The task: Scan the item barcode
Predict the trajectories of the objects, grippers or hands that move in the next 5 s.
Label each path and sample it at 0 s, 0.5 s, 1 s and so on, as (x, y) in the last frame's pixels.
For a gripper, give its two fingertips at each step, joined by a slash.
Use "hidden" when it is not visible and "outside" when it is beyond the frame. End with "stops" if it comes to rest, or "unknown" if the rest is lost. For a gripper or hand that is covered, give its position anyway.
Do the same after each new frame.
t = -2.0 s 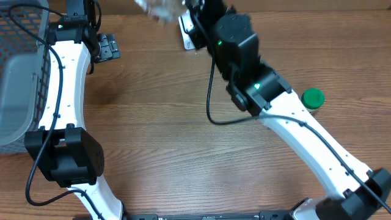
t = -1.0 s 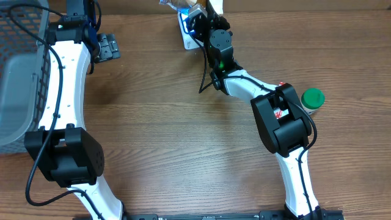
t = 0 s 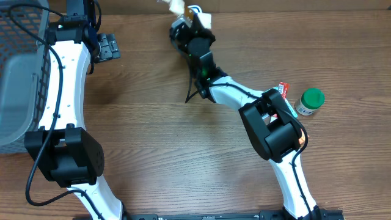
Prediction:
beige and brown snack pouch: (178, 6) (183, 16) (177, 10) (202, 44) (237, 89) (241, 94) (244, 98) stops
robot's right gripper: (192, 20)/(196, 18) (191, 30)/(193, 28) (191, 25)/(194, 22) (227, 30)/(232, 28) (252, 87)/(265, 83) (250, 88)/(280, 82) (250, 88)/(280, 82) (250, 88)/(280, 82) (250, 88)/(280, 82) (256, 78)/(289, 73) (274, 73)/(314, 69)

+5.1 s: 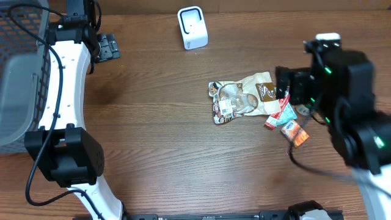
robot's right gripper: (279, 75)/(321, 71) (306, 102)/(356, 97) (330, 135)/(384, 132) (319, 146)/(366, 143) (298, 140)/(347, 127) (275, 128)/(315, 117) (265, 129)/(299, 119) (263, 131)/(295, 122) stops

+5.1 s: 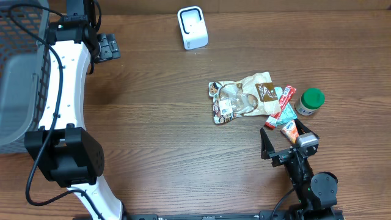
robot's left gripper: (79, 60)/(111, 53) (79, 60)/(111, 53) (76, 57)/(108, 50) (7, 54)/(59, 37) outside/(53, 61) (38, 135)/(83, 119) (44, 130)/(84, 116) (45, 130)/(88, 128) (79, 124)/(112, 119) (96, 131)/(128, 127) (97, 129)/(131, 128)

